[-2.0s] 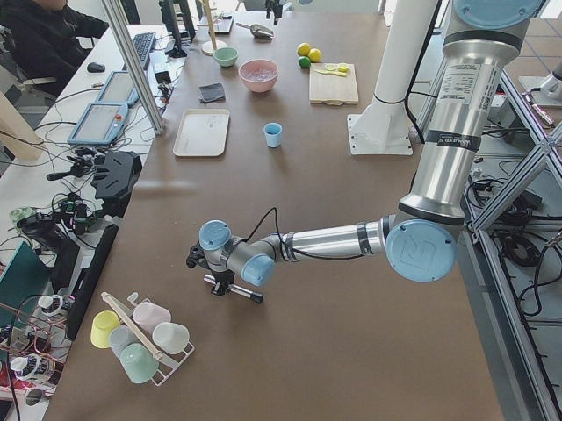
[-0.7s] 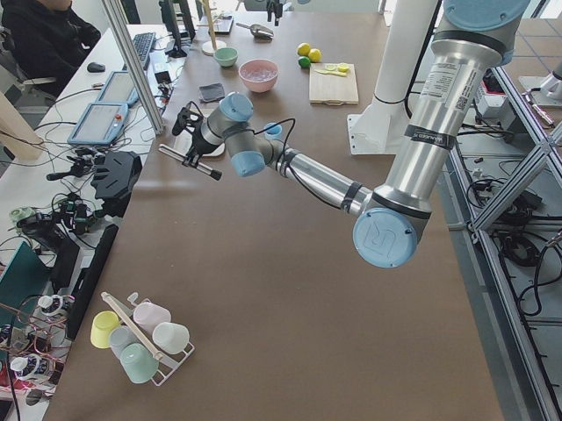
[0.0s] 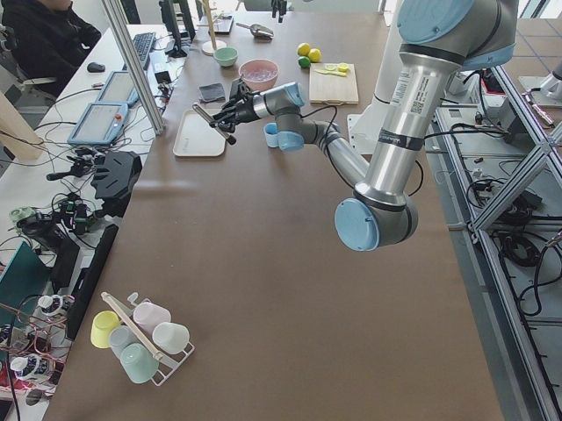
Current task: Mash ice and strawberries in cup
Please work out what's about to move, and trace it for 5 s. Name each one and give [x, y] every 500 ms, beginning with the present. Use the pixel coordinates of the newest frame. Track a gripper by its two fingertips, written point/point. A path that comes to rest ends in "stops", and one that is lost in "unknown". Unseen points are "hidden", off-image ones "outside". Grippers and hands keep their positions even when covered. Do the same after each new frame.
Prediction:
steel muddler with black tip: [214, 124] [233, 110] [250, 98] [255, 103] [261, 109] [264, 112] [263, 112] [262, 112] [261, 111] [261, 111] [238, 126]
robot's left gripper: [211, 126]/[212, 120] [232, 101]/[233, 96] [246, 100]/[247, 95] [252, 108]/[253, 103] [261, 112]/[262, 107] [262, 117]/[263, 113] [258, 108]/[259, 103] [258, 112]/[259, 107] [260, 117]/[261, 112] [258, 114]/[259, 109] [237, 103]/[238, 98]
robot's right gripper: [279, 23]/[273, 18] [281, 18]/[275, 13] [275, 12]/[270, 8] stops

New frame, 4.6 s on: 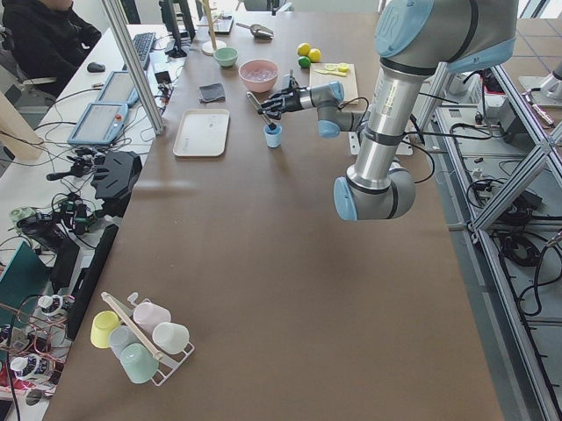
steel muddler with black tip: [261, 111] [232, 130] [217, 158] [227, 202] [237, 246] [243, 267] [248, 277] stops
robot's left gripper: [257, 110]/[258, 106] [229, 109]/[230, 104] [206, 170]/[208, 164] [222, 232]/[225, 225] [232, 258]/[235, 251] [239, 272]/[241, 265] [243, 281]/[245, 274] [236, 275]/[242, 258] [211, 260]/[217, 234] [212, 240]/[219, 212] [227, 247]/[232, 218]

